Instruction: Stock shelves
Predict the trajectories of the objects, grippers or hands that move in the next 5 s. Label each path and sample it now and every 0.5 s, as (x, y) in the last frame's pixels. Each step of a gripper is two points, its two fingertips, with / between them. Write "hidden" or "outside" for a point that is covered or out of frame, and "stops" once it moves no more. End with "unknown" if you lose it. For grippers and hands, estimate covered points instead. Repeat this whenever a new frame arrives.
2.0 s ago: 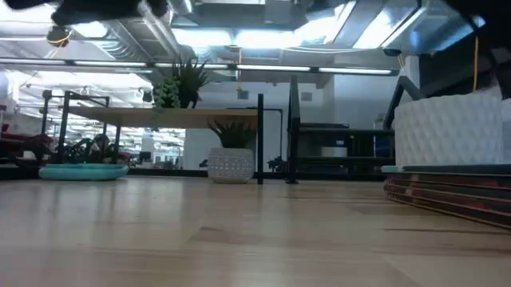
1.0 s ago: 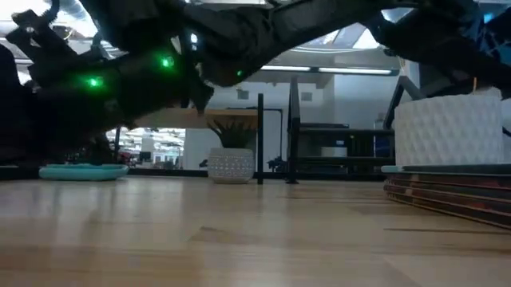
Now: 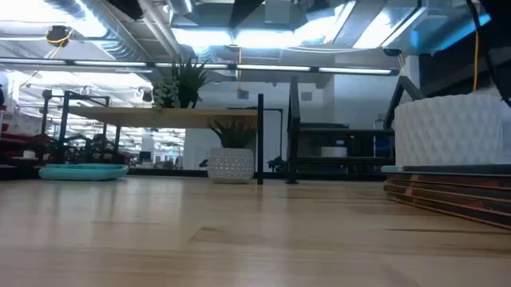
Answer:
black pot with mixed succulents: (180, 88) (180, 88) (181, 87) (184, 85) (186, 82) (192, 74) (188, 70) (180, 97) (172, 124) (232, 151) (303, 151)
left gripper: (134, 19)/(141, 17) (144, 77)/(148, 76) (142, 108)/(147, 106) (151, 106)/(158, 103) (161, 104)/(168, 100) (171, 101)/(179, 97) (165, 92)/(175, 88) (153, 125)/(163, 120) (141, 158)/(152, 153) (200, 177)/(208, 169) (263, 179)/(272, 172)
right gripper: (229, 30)/(235, 29) (222, 73)/(230, 75) (215, 109)/(223, 110) (202, 108)/(209, 105) (188, 107)/(195, 100) (188, 104)/(197, 98) (189, 103)/(199, 96) (196, 133)/(204, 125) (203, 163)/(208, 153) (265, 188)/(271, 179) (345, 177)/(353, 172)

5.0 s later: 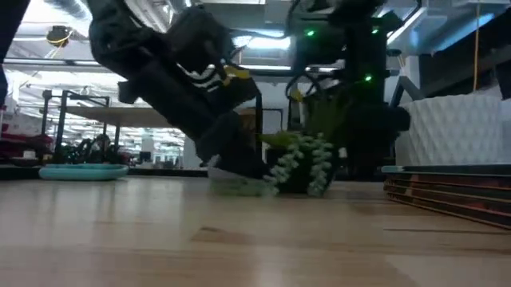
black pot with mixed succulents: (303, 151) (352, 151) (358, 152) stops
grey patterned pot with aloe: (232, 155) (232, 155) (232, 155) (232, 155) (232, 155) (232, 155) (232, 155) (231, 155) (226, 155) (215, 155) (215, 155)
left gripper: (263, 179)/(272, 172) (307, 186)/(318, 179) (302, 170)/(309, 164) (241, 152)/(245, 147) (164, 143)/(168, 139) (173, 168)/(179, 163) (188, 168)/(192, 164) (192, 182)/(196, 179) (181, 185)/(186, 181) (177, 185)/(182, 180) (180, 183)/(187, 180)
right gripper: (345, 177)/(353, 172) (361, 128)/(369, 126) (350, 92)/(359, 92) (307, 81)/(315, 84) (247, 98)/(254, 102) (218, 149)/(225, 153) (218, 169)/(227, 170) (220, 166)/(242, 158) (219, 169)/(246, 162) (208, 179)/(227, 172) (216, 184)/(228, 178)

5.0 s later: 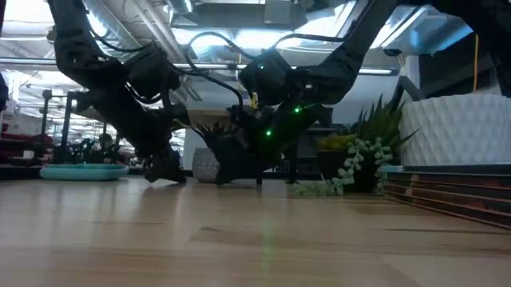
grey patterned pot with aloe: (215, 155) (214, 155) (215, 155) (194, 152) (176, 150) (181, 149) (188, 135) (207, 133) (262, 136) (305, 136) (312, 136)
left gripper: (180, 183)/(187, 180) (192, 183)/(197, 179) (189, 185)/(195, 181) (165, 174)/(172, 170) (133, 173)/(141, 167) (145, 171)/(151, 165) (163, 130)/(171, 123) (184, 101)/(195, 93) (217, 116)/(232, 106) (299, 73)/(309, 58) (256, 89)/(264, 77)
right gripper: (216, 184)/(228, 178) (215, 184)/(227, 178) (215, 184)/(227, 178) (205, 178)/(214, 176) (201, 175)/(207, 177) (194, 164)/(200, 167) (203, 154)/(211, 158) (232, 107)/(243, 118) (317, 130)/(327, 134) (379, 117)/(389, 119) outside

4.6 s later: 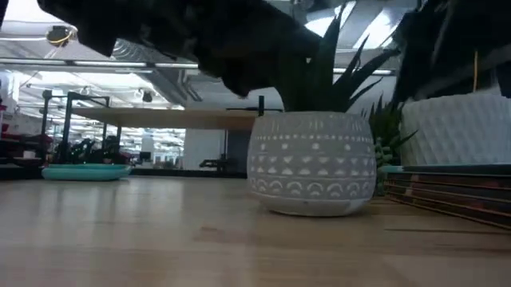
teal tray: (87, 172) (87, 172) (87, 172) (87, 172) (86, 172) (78, 176) (69, 181) stops
left gripper: (318, 61)/(326, 45) (240, 96)/(249, 85) (162, 132)/(172, 125) (85, 167)/(96, 166) (84, 169)/(95, 167) (79, 170)/(89, 169) (73, 174)/(84, 172) (58, 107)/(70, 105) (57, 40)/(66, 38) (49, 42)/(57, 40) (53, 46)/(60, 44)
right gripper: (390, 112)/(399, 113) outside outside outside outside outside outside outside outside (406, 21)/(414, 25) (433, 30)/(441, 34)

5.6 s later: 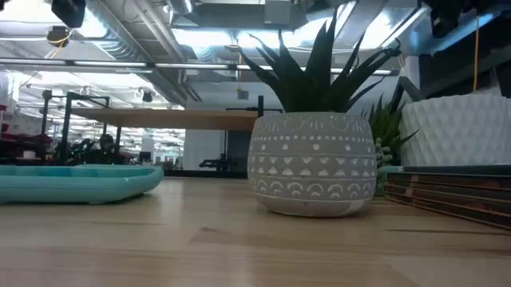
left gripper: (72, 28)/(80, 27) (90, 29)/(96, 26) (108, 30)/(112, 25) (123, 33)/(126, 27) (126, 48)/(129, 41) (129, 62)/(133, 56) stops
right gripper: (433, 34)/(441, 37) (423, 37)/(432, 49) (414, 40)/(422, 60) (405, 47)/(414, 72) (398, 69)/(405, 87) (391, 91)/(397, 101) (390, 98)/(395, 107) (390, 92)/(395, 99) (396, 76)/(405, 71) (400, 69)/(413, 57) (400, 69)/(414, 57)

